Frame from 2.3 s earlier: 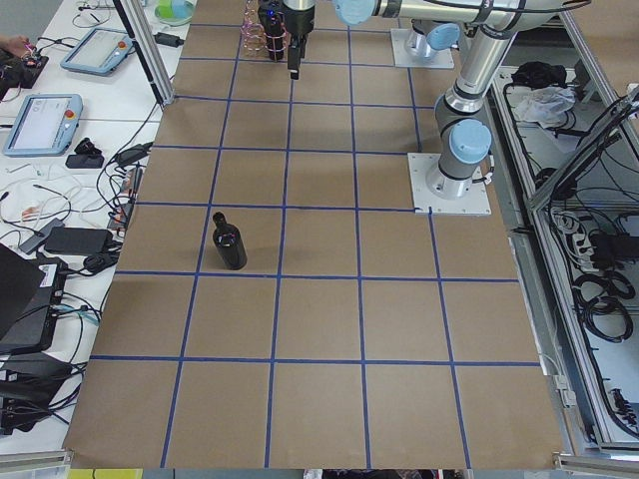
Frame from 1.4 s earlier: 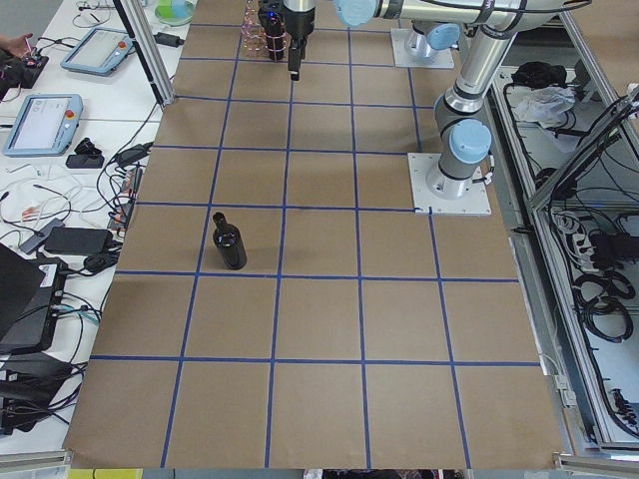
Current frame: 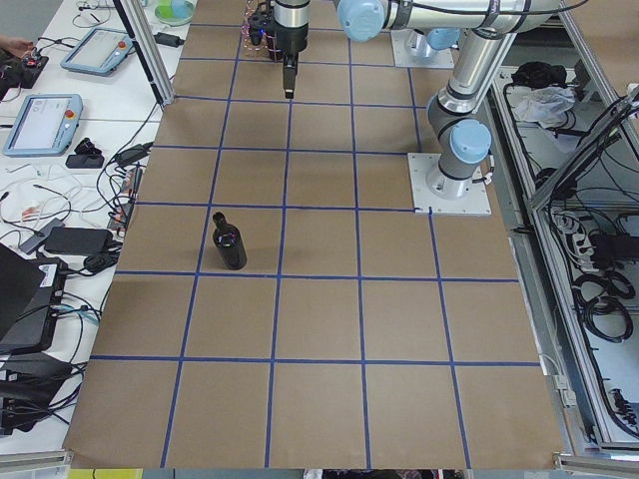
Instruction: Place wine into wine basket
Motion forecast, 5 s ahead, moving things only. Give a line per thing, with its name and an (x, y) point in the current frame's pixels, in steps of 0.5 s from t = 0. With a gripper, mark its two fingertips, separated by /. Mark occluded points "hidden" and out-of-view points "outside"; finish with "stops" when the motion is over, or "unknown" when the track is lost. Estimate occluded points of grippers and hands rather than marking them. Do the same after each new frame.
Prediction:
dark wine bottle: (230, 243) (230, 243) (230, 243) (230, 243) (230, 243) (230, 243) (230, 243) (230, 243) (231, 241) (235, 217) (244, 180)
robot's left gripper: (289, 99)/(291, 77) (269, 143)/(269, 118) (237, 189)/(239, 161) (223, 223)/(226, 195) (218, 237)/(221, 208) (217, 236)/(219, 210) (218, 238)/(220, 215) (217, 236)/(219, 218) (218, 231)/(219, 222) (222, 213)/(224, 203) (231, 157)/(231, 148)

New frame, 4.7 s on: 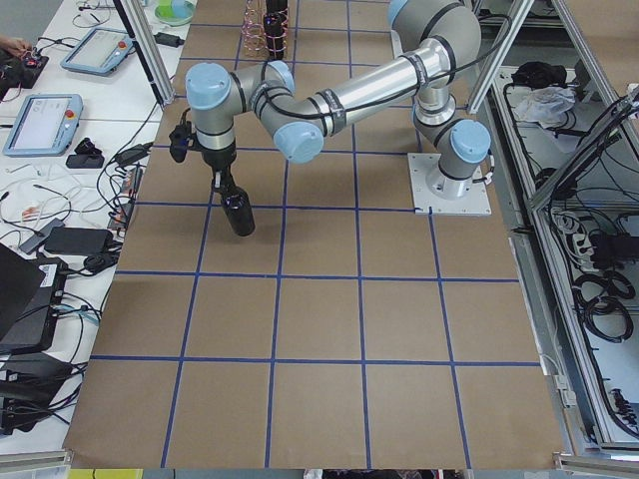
dark wine bottle: (237, 209) (248, 163) (263, 125) (286, 104) (297, 101) (308, 101) (314, 101) stops
robot's left gripper: (225, 193)/(226, 183) (235, 140)/(236, 132) (255, 103)/(254, 95) (278, 85)/(277, 78) (295, 82)/(294, 76) (303, 85)/(302, 79) (306, 85)/(305, 79) (306, 86)/(305, 79) (304, 82)/(301, 63) (283, 75)/(280, 54) (270, 95)/(270, 73)
robot's right gripper: outside outside outside outside outside outside outside outside outside outside (293, 13)/outside

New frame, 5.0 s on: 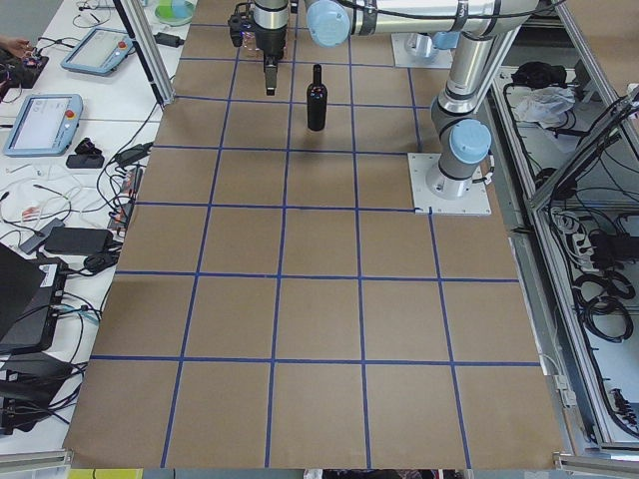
dark wine bottle: (316, 102) (316, 102) (316, 102) (316, 102) (316, 102) (314, 95) (309, 79) (306, 66) hidden hidden hidden
robot's left gripper: (271, 93)/(269, 72) (276, 106)/(279, 86) (286, 100)/(289, 80) stops
robot's right gripper: (293, 11)/outside (300, 43)/(303, 27) (313, 68)/(317, 50) (312, 80)/(316, 63) (313, 84)/(316, 69) (315, 83)/(316, 77) (312, 77)/(313, 71) (302, 33)/(303, 27) outside outside outside

